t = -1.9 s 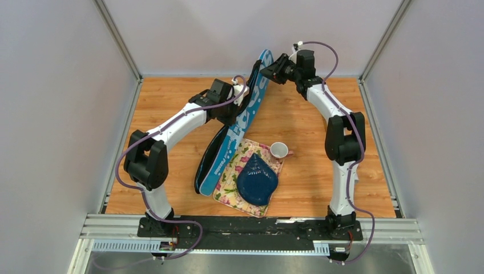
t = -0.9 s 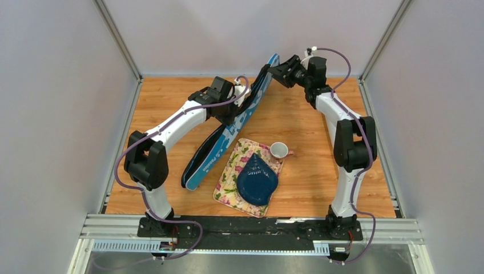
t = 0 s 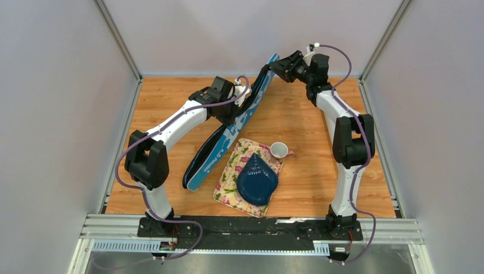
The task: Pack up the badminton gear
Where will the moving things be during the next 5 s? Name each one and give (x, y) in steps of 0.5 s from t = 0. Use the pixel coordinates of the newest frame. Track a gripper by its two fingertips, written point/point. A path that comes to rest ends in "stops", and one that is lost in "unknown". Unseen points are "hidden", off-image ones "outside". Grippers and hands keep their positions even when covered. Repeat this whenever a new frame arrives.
robot's left gripper: (234, 123)/(234, 123) (234, 123)/(234, 123) (234, 123)/(234, 123) (234, 123)/(234, 123) (234, 123)/(234, 123) (234, 123)/(234, 123) (235, 119)/(235, 119) (235, 123)/(235, 123) (236, 124)/(236, 124) (239, 112)/(246, 117) (250, 104)/(256, 109)
robot's right gripper: (271, 63)/(273, 68) (271, 65)/(274, 70) (272, 67)/(273, 71) (271, 70)/(272, 72) (270, 71)/(271, 72) (269, 72)/(269, 72) (253, 106)/(253, 106) (254, 107)/(262, 113) (260, 95)/(266, 101) (263, 100)/(263, 100) (264, 100)/(264, 100)

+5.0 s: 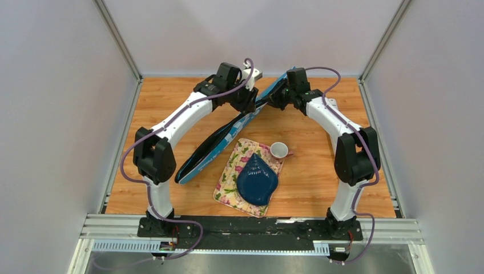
blue and black racket bag: (232, 129) (232, 129) (232, 129) (231, 128) (231, 127) (231, 127) (231, 127) (231, 127) (231, 128) (242, 114) (243, 112)
robot's left gripper: (250, 106)/(256, 110) (252, 109)/(254, 110) (252, 109)/(252, 109) (246, 109)/(246, 109) (233, 110)/(245, 113) (241, 109)/(249, 107) (248, 110)/(253, 109) (251, 108)/(251, 108) (246, 108)/(246, 108) (237, 121)/(237, 121) (250, 108)/(255, 107)
robot's right gripper: (264, 100)/(264, 100) (263, 100)/(264, 100) (263, 100)/(264, 100) (263, 99)/(263, 99) (262, 97)/(262, 97) (261, 96)/(261, 96) (261, 96)/(261, 96) (261, 96)/(261, 96) (260, 97)/(260, 97) (275, 90)/(275, 90) (276, 89)/(276, 89)

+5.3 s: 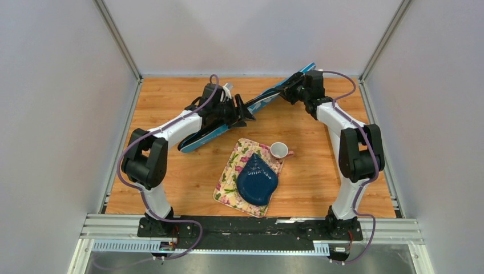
blue and black racket bag: (243, 112) (243, 112) (243, 112) (243, 112) (243, 112) (250, 110) (254, 108) (256, 106) (245, 105) (230, 107) (228, 112)
robot's left gripper: (247, 124)/(256, 119) (251, 109)/(256, 104) (253, 108)/(256, 104) (254, 105)/(256, 102) (254, 102)/(254, 102) (220, 129)/(220, 129) (189, 154)/(189, 154) (180, 158)/(186, 154) (179, 143)/(192, 135) (195, 146)/(206, 140) (200, 143)/(210, 138)
robot's right gripper: (276, 89)/(276, 89) (276, 89)/(276, 89) (276, 89)/(276, 89) (276, 89)/(276, 89) (276, 89)/(276, 89) (282, 87)/(282, 87) (287, 88)/(287, 88) (286, 89)/(286, 90) (262, 101)/(263, 101) (242, 104)/(252, 111) (278, 93)/(299, 95)

